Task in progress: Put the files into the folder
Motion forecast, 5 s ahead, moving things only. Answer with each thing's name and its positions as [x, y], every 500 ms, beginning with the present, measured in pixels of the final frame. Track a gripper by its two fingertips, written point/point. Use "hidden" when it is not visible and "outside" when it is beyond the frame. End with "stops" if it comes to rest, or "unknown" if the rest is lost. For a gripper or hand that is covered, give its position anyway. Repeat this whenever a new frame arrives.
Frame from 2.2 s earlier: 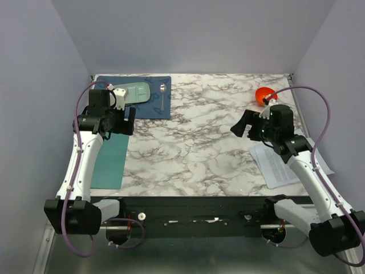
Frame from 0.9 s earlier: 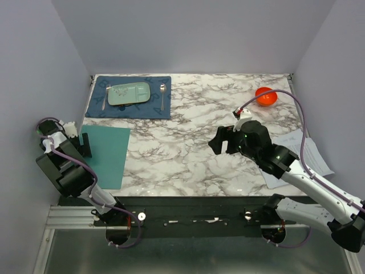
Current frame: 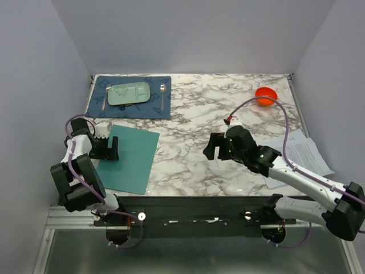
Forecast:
teal folder: [128, 158] [141, 158] [152, 157] [152, 157] [161, 158] [173, 158] [175, 158] [175, 158] [175, 158] [175, 158] [177, 156]
robot's left gripper: [101, 157]/[118, 158] [120, 153]/[134, 157] [140, 150]/[152, 155] [106, 142]/[122, 150] [113, 151]/[126, 162] [135, 153]/[145, 167] [145, 152]/[156, 164] [137, 128]/[152, 138] [137, 117]/[152, 125] [135, 116]/[151, 124] [133, 120]/[148, 128]
robot's right gripper: [204, 151]/[219, 150] [179, 164]/[193, 163] [173, 161]/[186, 163] [172, 158]/[185, 160] [175, 152]/[187, 156] [188, 142]/[200, 147] [185, 159]/[196, 159] [176, 196]/[185, 195] [175, 191]/[185, 191] [182, 185]/[193, 188] [190, 174]/[202, 179]

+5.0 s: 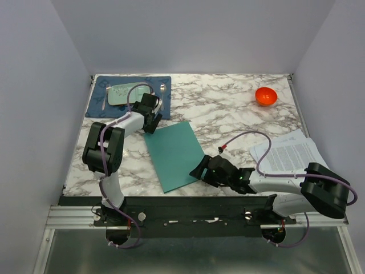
teal folder: [177, 156] [175, 161] [175, 161] [175, 161] [175, 161] [174, 161] [174, 160] [179, 155] [190, 144] [183, 149] [178, 154]
robot's left gripper: [132, 121]/[147, 129] [123, 137]/[139, 144] [123, 137]/[139, 145] [123, 137]/[139, 145] [123, 137]/[139, 145] [124, 137]/[139, 145] [125, 137]/[140, 145] [128, 124]/[144, 131] [95, 97]/[116, 100] [93, 114]/[113, 114] [92, 125]/[112, 124]
robot's right gripper: [191, 172]/[202, 178] [193, 172]/[205, 177] [188, 189]/[199, 192] [186, 188]/[193, 192] [188, 185]/[193, 190] [187, 183]/[191, 188] [182, 180]/[186, 184] [178, 168]/[178, 168] [191, 161]/[191, 161] [168, 170]/[168, 170] [157, 191]/[169, 178]

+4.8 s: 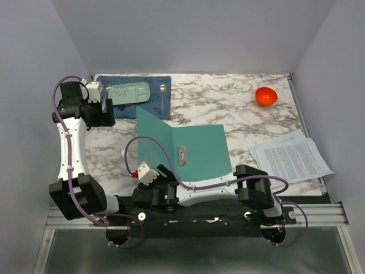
printed paper sheet: [293, 160] [293, 160] [293, 160] [293, 160] [292, 160] [292, 160] [291, 160] [263, 154] [225, 149] [221, 150] [220, 150]
printed paper sheet: [285, 158] [285, 158] [285, 158] [285, 158] [285, 158] [285, 158] [285, 158] [260, 153] [221, 146] [217, 147] [216, 148]
robot's left gripper: [95, 122]/[114, 122] [87, 125]/[106, 123] [89, 124]/[107, 122] [95, 133]/[113, 131] [96, 134]/[114, 132] [96, 133]/[114, 131] stops
robot's right gripper: [157, 183]/[170, 172] [164, 191]/[177, 177] [226, 135]/[241, 138] [246, 140]/[260, 144] [249, 145]/[260, 147] [251, 147]/[257, 148] [252, 149]/[252, 149] [235, 151]/[235, 151] [194, 161]/[194, 161] [184, 158]/[202, 151] [239, 141]/[254, 148]

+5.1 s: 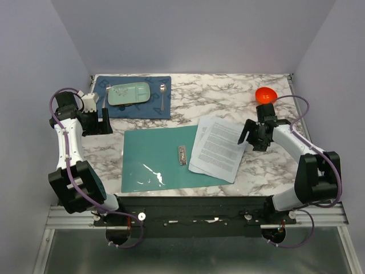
printed paper sheet: [220, 150] [219, 150] [217, 149] [214, 146] [201, 140] [181, 137] [181, 142] [173, 147] [167, 147] [164, 145] [160, 146]
robot's left gripper: [94, 132]/[112, 131] [93, 133]/[111, 132] [93, 135]/[112, 134] [94, 137]/[113, 136] [95, 137]/[113, 137] [96, 142]/[114, 142] [95, 144]/[114, 144] [96, 146]/[114, 146] [95, 147]/[114, 148] [96, 153]/[114, 156] [100, 164]/[117, 169]
robot's right gripper: [239, 143]/[252, 149] [237, 145]/[242, 148] [239, 148]/[239, 148] [234, 136]/[234, 136] [210, 126]/[210, 126] [194, 129]/[194, 129] [189, 128]/[189, 128] [179, 138]/[179, 138] [176, 132]/[176, 132] [174, 134]/[174, 134] [171, 136]/[171, 136]

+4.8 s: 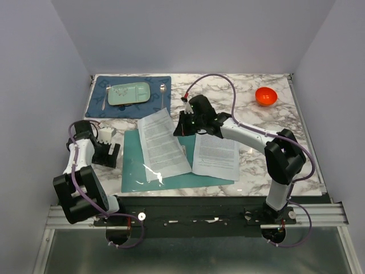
printed paper sheet: [162, 146] [157, 147] [150, 152] [145, 154] [145, 157] [146, 160] [143, 158] [145, 161] [147, 162] stops
robot's left gripper: [98, 162]/[115, 166] [102, 163]/[119, 168] [103, 162]/[119, 168] [103, 162]/[120, 168] [102, 162]/[119, 168] [103, 162]/[120, 168] [103, 162]/[119, 168] [103, 162]/[119, 168] [103, 161]/[119, 167] [100, 153]/[117, 160] [110, 141]/[127, 148]
robot's right gripper: [174, 135]/[174, 135] [167, 136]/[167, 136] [163, 142]/[163, 142] [155, 145]/[155, 145] [153, 145]/[153, 145] [156, 153]/[156, 153] [150, 148]/[150, 148] [152, 155]/[152, 155] [147, 157]/[158, 156] [162, 145]/[175, 145] [177, 153]/[185, 152]

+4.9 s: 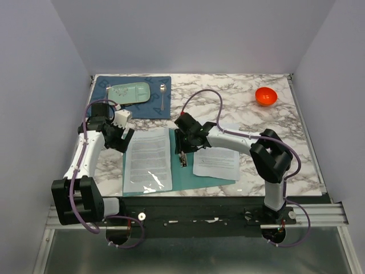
printed paper sheet: [148, 160] [148, 160] [146, 160] [146, 158] [147, 155] [147, 155] [147, 155] [146, 154] stops
robot's left gripper: [109, 142]/[126, 149] [111, 140]/[128, 147] [111, 142]/[128, 149] [111, 142]/[128, 150] [112, 141]/[129, 148] [137, 139]/[151, 148] [165, 145]/[172, 150] [172, 157]/[178, 162] stops
robot's right gripper: [176, 152]/[184, 152] [177, 155]/[185, 154] [178, 156]/[182, 156] [181, 156]/[184, 156] [179, 151]/[188, 152] [188, 162]/[191, 162] [184, 164]/[187, 164] [185, 163]/[185, 163] stops

